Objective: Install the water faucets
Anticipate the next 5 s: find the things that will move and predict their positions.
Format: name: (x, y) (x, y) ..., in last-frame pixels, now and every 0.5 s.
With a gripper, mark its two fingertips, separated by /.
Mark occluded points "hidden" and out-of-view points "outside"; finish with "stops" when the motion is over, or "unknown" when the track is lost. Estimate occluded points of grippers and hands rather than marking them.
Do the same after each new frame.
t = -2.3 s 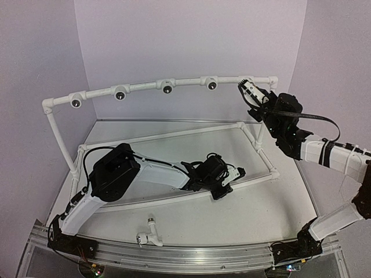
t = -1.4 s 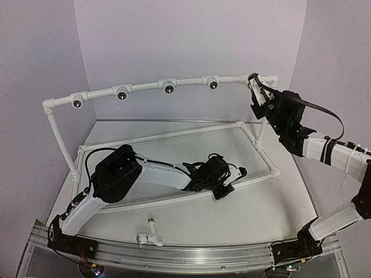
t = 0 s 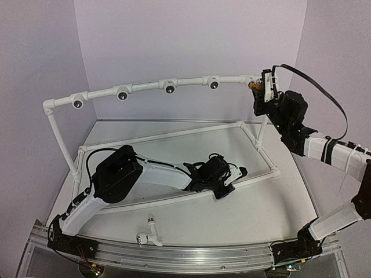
right gripper: (253, 90)/(260, 88) (253, 89)/(260, 89) (253, 88)/(260, 89) (253, 88)/(260, 90) (253, 87)/(260, 91) (254, 87)/(260, 91) (254, 87)/(259, 92) (254, 86)/(258, 92) (254, 85)/(257, 92) (256, 85)/(256, 95) (257, 85)/(255, 98)

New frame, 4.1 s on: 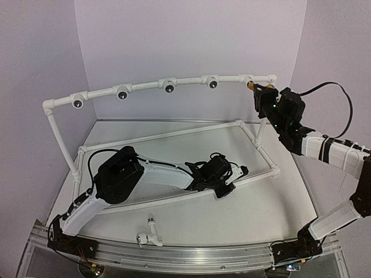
orange faucet: (261, 90) (261, 91) (262, 93) (262, 94) (268, 98) stops
right gripper: (254, 85)/(257, 92) (256, 85)/(256, 95) (257, 85)/(255, 98) (258, 85)/(253, 101) (254, 100)/(274, 111) (266, 125)/(292, 125) (269, 138)/(273, 105) (266, 126)/(269, 97) (262, 112)/(266, 91) (260, 106)/(265, 90) (259, 102)/(265, 91)

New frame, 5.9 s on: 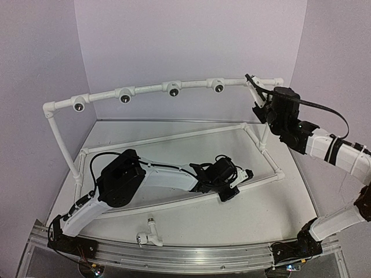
orange faucet: hidden hidden (266, 99) (264, 99) (262, 98) (263, 99) (264, 99) (265, 99) (264, 99) (262, 98) (258, 96)
right gripper: (259, 98)/(267, 92) (259, 98)/(268, 92) (259, 97)/(267, 93) (257, 93)/(265, 95) (255, 89)/(262, 94) (247, 95)/(267, 90) (253, 97)/(268, 91) (259, 100)/(269, 91) (259, 98)/(268, 93) (258, 95)/(265, 94) (255, 92)/(261, 97)

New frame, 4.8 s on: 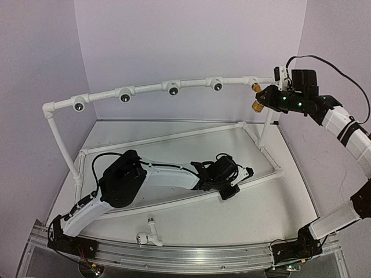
right gripper: (257, 94)/(263, 96) (253, 89)/(260, 99) (261, 101)/(277, 97) (268, 112)/(278, 86) (266, 118)/(266, 85) (261, 114)/(259, 91) (257, 109)/(253, 95) (254, 99)/(259, 89) (265, 80)/(272, 94) (265, 88)/(273, 95) (264, 95)/(274, 96)

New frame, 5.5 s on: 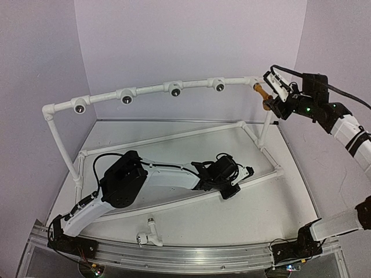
orange faucet: (266, 98) (261, 96) (261, 97) (263, 98) (262, 97) (259, 93) (262, 93) (266, 94) (268, 94) stops
right gripper: (264, 103)/(274, 97) (259, 93)/(265, 98) (265, 91)/(276, 98) (267, 113)/(275, 87) (263, 110)/(258, 94) (259, 99)/(259, 90) (263, 103)/(270, 95) (267, 106)/(281, 100) (271, 112)/(285, 96) (271, 107)/(270, 88) (264, 99)/(268, 90)

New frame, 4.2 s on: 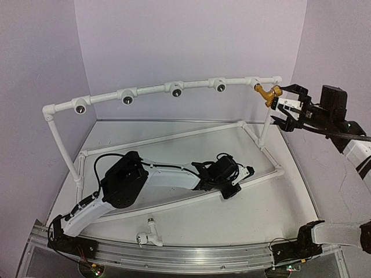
right gripper: (271, 116)/(280, 88) (270, 103)/(264, 88) (261, 97)/(270, 92) (259, 86)/(267, 101) (264, 107)/(274, 101) (266, 113)/(267, 95) (264, 100)/(263, 94) (266, 90)/(271, 97) (282, 86)/(284, 107) (269, 122)/(274, 94) (276, 112)/(281, 103)

